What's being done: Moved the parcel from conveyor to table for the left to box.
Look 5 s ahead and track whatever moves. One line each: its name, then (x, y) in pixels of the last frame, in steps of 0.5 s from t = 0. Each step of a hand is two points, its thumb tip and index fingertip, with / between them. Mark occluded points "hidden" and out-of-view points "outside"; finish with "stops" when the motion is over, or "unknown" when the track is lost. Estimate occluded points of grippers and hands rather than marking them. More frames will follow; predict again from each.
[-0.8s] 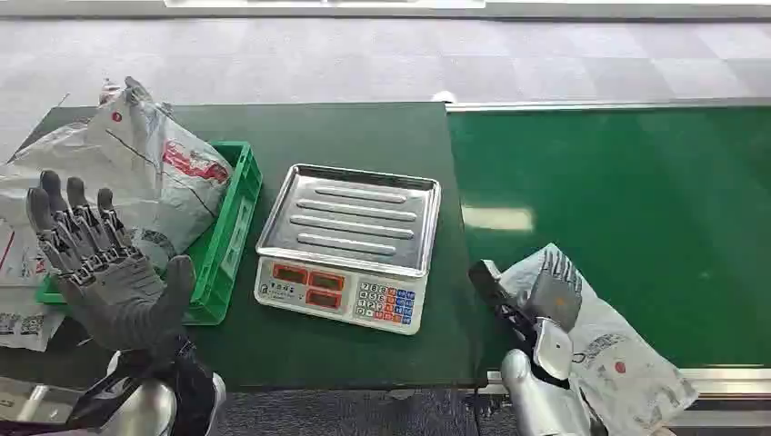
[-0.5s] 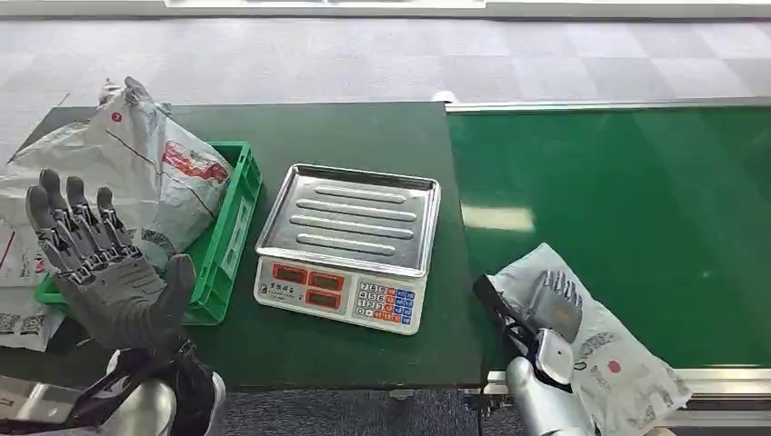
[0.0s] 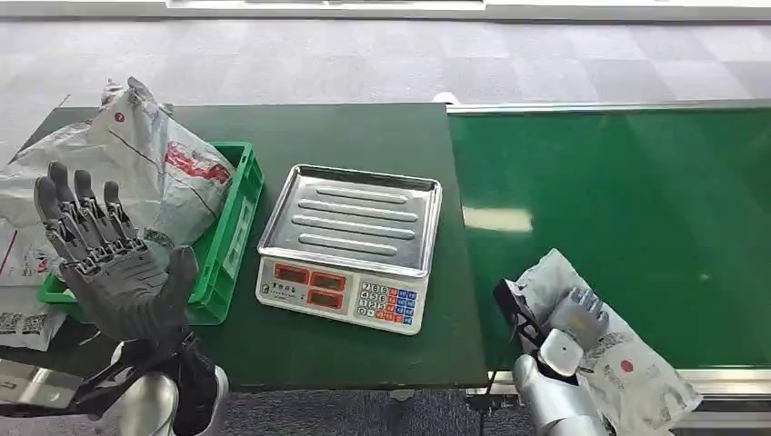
grey plastic mailer parcel: (602, 344) (590, 346) (567, 311) (544, 276) (569, 227) (496, 158) (389, 137) (345, 189) (329, 220) stops
left robot hand: (184, 249)/(43, 182) (184, 248)/(43, 182) (180, 251)/(35, 187) (176, 254)/(26, 192) (178, 254)/(30, 193) (206, 238)/(75, 169) (223, 226)/(99, 152) (218, 224)/(85, 151) (207, 225)/(68, 154) (219, 223)/(82, 152) (270, 219)/(180, 139)
right robot hand: (537, 316)/(575, 290) (538, 312)/(561, 296) (535, 282)/(560, 267) (532, 253)/(559, 237) (570, 223)/(608, 210) (492, 146)/(526, 125) (377, 113)/(395, 87) (324, 146)/(342, 97) (307, 156)/(330, 97) (441, 126)/(554, 47) (673, 147)/(743, 139)

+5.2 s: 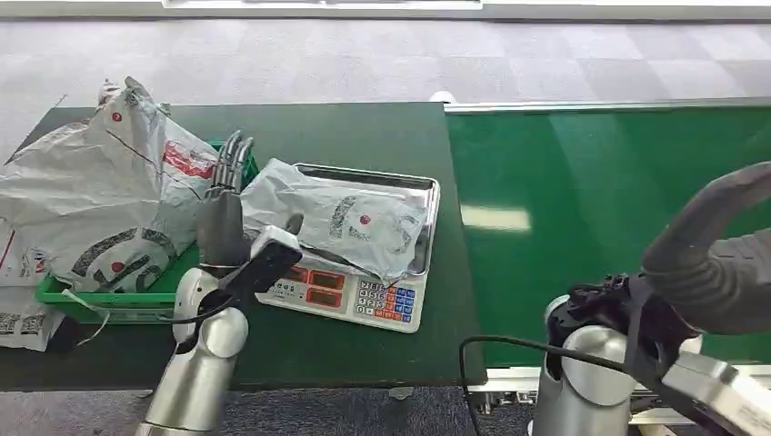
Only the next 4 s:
grey plastic mailer parcel: (334, 219) (331, 223) (331, 225) (330, 234) (341, 234) (308, 178) (205, 114) (139, 139) (145, 195)
left robot hand: (298, 217)/(237, 133) (323, 249)/(330, 202) (323, 253)/(335, 211) (325, 253)/(330, 232) (308, 245)/(306, 225) (267, 225)/(242, 204) (189, 164)/(169, 143) (151, 158)/(133, 137) (172, 199)/(131, 160)
right robot hand: (769, 172)/(769, 223) (710, 164)/(769, 205) (688, 160)/(769, 183) (684, 158)/(769, 178) (678, 160)/(769, 172) (634, 159)/(769, 183) (635, 159)/(769, 184) (631, 160)/(769, 181) (626, 158)/(769, 176)

